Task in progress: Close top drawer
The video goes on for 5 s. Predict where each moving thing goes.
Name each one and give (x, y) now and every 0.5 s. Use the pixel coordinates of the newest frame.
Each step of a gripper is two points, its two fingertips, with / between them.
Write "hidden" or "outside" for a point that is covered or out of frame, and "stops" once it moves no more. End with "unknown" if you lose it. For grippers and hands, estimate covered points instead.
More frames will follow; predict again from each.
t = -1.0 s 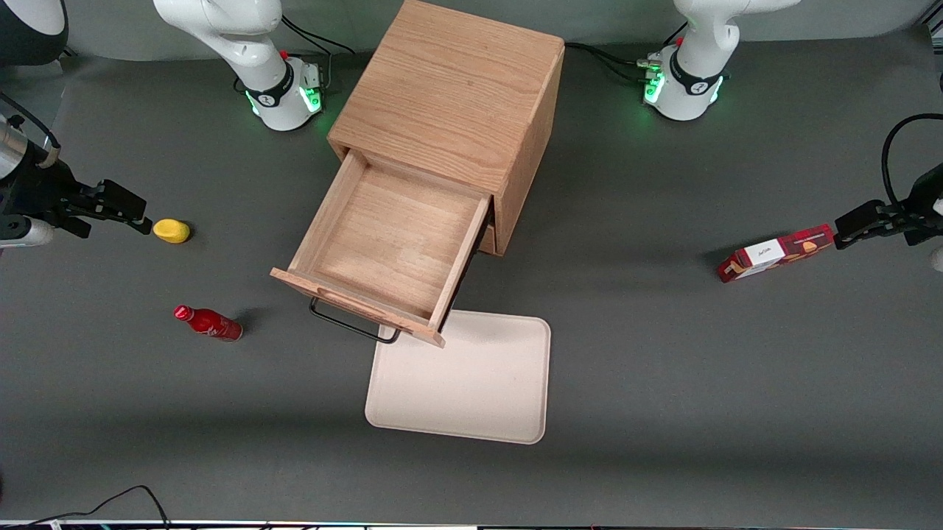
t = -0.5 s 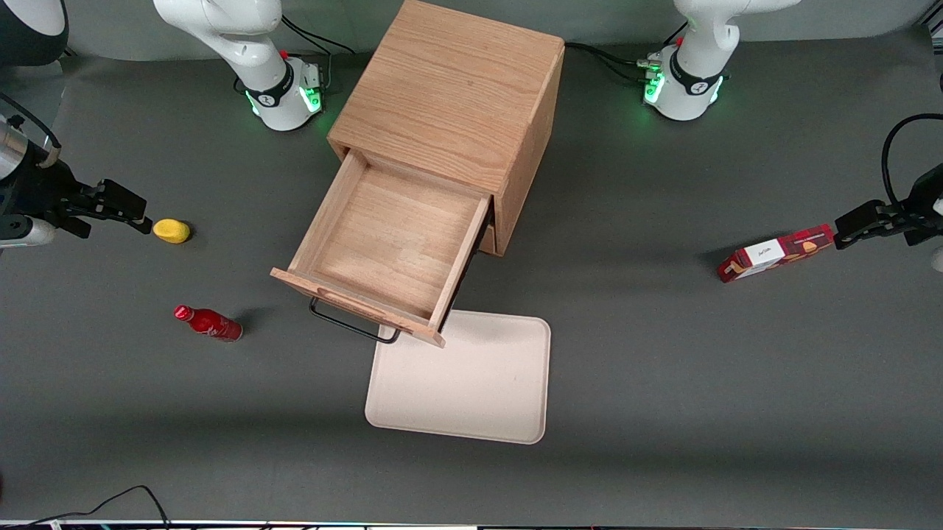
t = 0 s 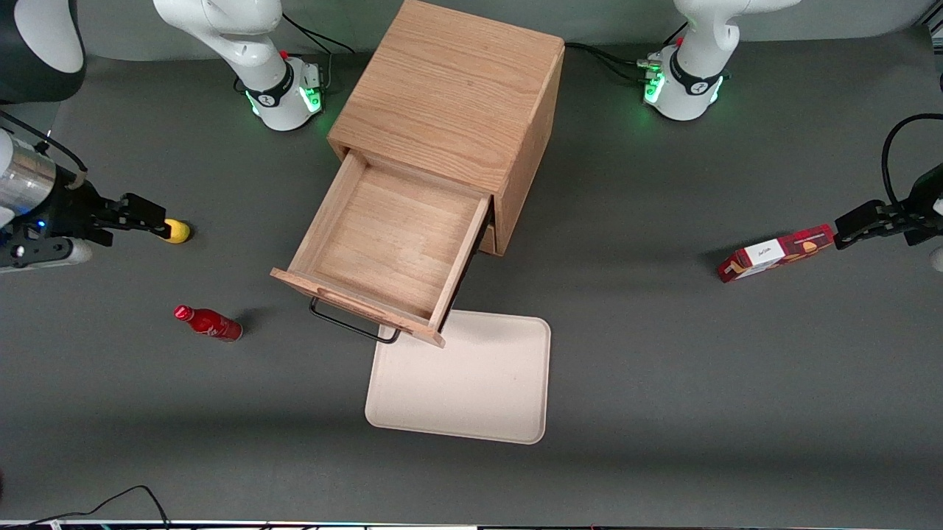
wooden top drawer: (392, 243) (392, 243) (392, 243) (392, 243) (392, 243) (392, 243) (392, 243) (393, 242) (393, 241) (398, 231) (404, 220)
gripper: (115, 242)/(169, 235) (159, 309)/(212, 287) (218, 366)/(262, 329) (265, 371)/(294, 328) (290, 366)/(316, 323) (310, 357)/(334, 315) (325, 356)/(346, 314) (327, 358)/(349, 317) (331, 359)/(354, 318) (339, 354)/(362, 314) (346, 339)/(368, 297)

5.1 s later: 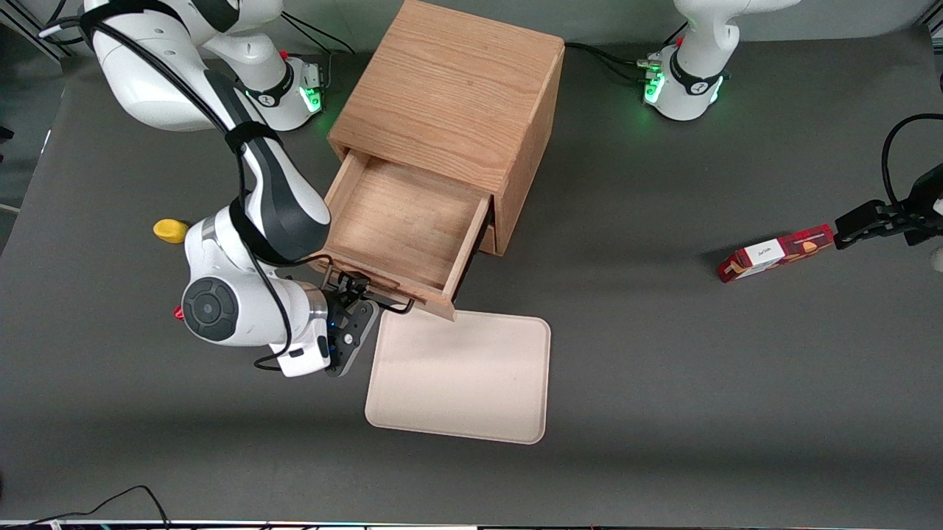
wooden top drawer: (405, 218) (413, 203) (423, 180) (434, 154) (441, 137) stops
gripper: (346, 335)/(369, 294) (354, 318)/(376, 277) (370, 292)/(393, 252) (387, 258)/(409, 217) (390, 243)/(412, 203) (395, 238)/(416, 198) (397, 236)/(419, 197) (394, 236)/(417, 196) (355, 251)/(385, 210) (233, 259)/(281, 231) (109, 249)/(167, 239)

